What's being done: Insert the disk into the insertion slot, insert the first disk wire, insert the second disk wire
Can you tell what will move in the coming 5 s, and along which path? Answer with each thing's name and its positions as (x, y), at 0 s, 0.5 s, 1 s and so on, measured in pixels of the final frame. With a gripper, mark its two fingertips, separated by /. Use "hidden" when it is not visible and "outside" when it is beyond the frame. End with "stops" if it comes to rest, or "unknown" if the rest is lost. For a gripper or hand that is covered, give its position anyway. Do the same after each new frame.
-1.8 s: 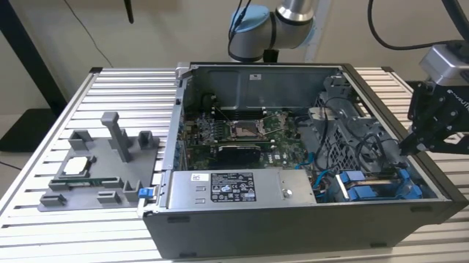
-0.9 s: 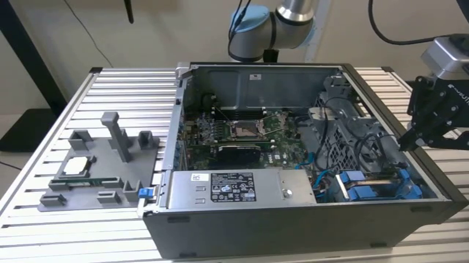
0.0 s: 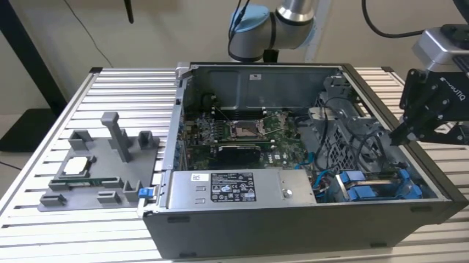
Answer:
black disk wire: (365, 137) (359, 135) (353, 134) (347, 134) (347, 134) (347, 134) (347, 134) (347, 134) (347, 135) stops
gripper: (397, 139)/(397, 139) (390, 139)/(390, 139) (380, 139)/(380, 139) (372, 141)/(372, 141) (370, 142)/(370, 142) (370, 142)/(370, 142) (370, 142)/(370, 142) (370, 143)/(370, 143) (370, 144)/(370, 144) (370, 146)/(370, 146) (371, 150)/(371, 150)

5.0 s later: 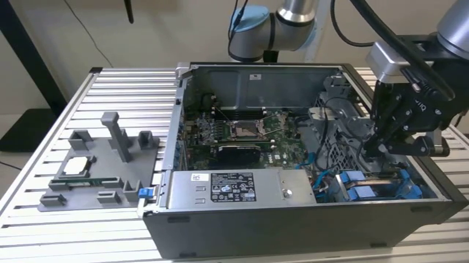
gripper: (371, 150)/(371, 150) (373, 156)/(373, 156) (375, 161)/(375, 161) (376, 162)/(376, 162) (376, 162)/(376, 162) (375, 162)/(375, 162) (375, 164)/(375, 164) stops

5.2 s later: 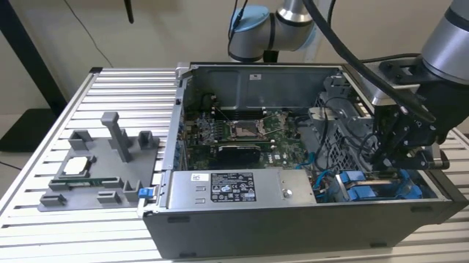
gripper: (378, 165)/(378, 165) (378, 165)/(378, 165) (378, 166)/(378, 166) (378, 167)/(378, 167) (377, 168)/(377, 168) (376, 170)/(376, 170) (371, 140)/(398, 185) (376, 132)/(404, 177) (379, 127)/(409, 172) (381, 125)/(411, 170) (383, 122)/(414, 167)

